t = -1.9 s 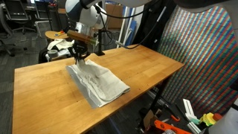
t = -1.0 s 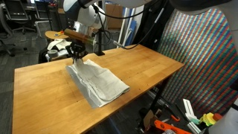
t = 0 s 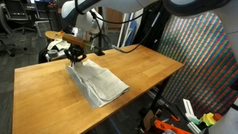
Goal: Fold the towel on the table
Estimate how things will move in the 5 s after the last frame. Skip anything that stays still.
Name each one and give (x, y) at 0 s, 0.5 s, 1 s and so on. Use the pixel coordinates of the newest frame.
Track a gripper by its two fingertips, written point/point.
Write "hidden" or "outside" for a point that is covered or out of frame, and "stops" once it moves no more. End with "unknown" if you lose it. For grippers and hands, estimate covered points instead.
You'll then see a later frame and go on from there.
gripper: (73, 67)/(73, 67) (73, 69)/(72, 69) (72, 70)/(71, 69) (72, 69)/(66, 68) (82, 63)/(69, 61) (89, 61)/(76, 61) (92, 64)/(80, 64) (91, 66)/(84, 66) (91, 65)/(90, 65) (92, 63)/(91, 63) (92, 61)/(91, 61)

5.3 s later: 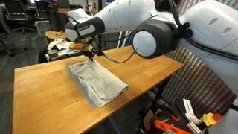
gripper: (93, 60)/(92, 60) (94, 59)/(93, 59) (93, 58)/(93, 58) (95, 59)/(90, 58) (95, 57)/(84, 56) (103, 56)/(90, 58) (119, 59)/(106, 64) (124, 70)/(111, 73) (113, 78)/(100, 79) (112, 86)/(98, 89) (109, 92)/(96, 94)

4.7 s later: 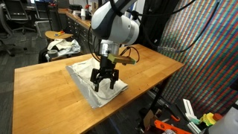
gripper: (111, 89)/(98, 91) (109, 92)/(96, 95) (106, 95)/(93, 99) (105, 99)/(92, 104) (102, 102)/(89, 108) (101, 104)/(87, 111) (101, 92)/(86, 97) (93, 77)/(76, 77) (85, 73)/(68, 73) (90, 67)/(75, 67) (96, 67)/(83, 67)

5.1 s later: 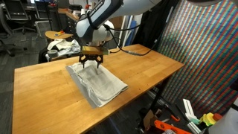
gripper: (97, 68)/(85, 68) (101, 69)/(89, 69) (104, 68)/(92, 67) (106, 68)/(94, 67) (106, 63)/(95, 61) (108, 65)/(103, 65) (101, 72)/(99, 72) (99, 74)/(97, 74) (100, 75)/(99, 75) (101, 75)/(100, 75) (102, 73)/(100, 73)

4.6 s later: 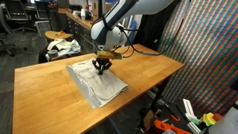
gripper: (101, 74)/(100, 74) (102, 73)/(100, 73) (105, 74)/(103, 74) (100, 68)/(98, 68) (90, 64)/(88, 64) (79, 64)/(77, 64) (78, 63)/(76, 63) (83, 65)/(82, 65) (82, 66)/(81, 66) (81, 66)/(79, 65) (78, 63)/(77, 62)

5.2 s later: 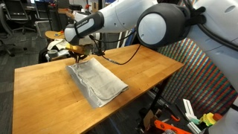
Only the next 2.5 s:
gripper: (78, 62)/(77, 62) (82, 60)/(80, 60) (106, 60)/(104, 60) (129, 61)/(127, 62) (137, 58)/(132, 60) (150, 55)/(141, 61)

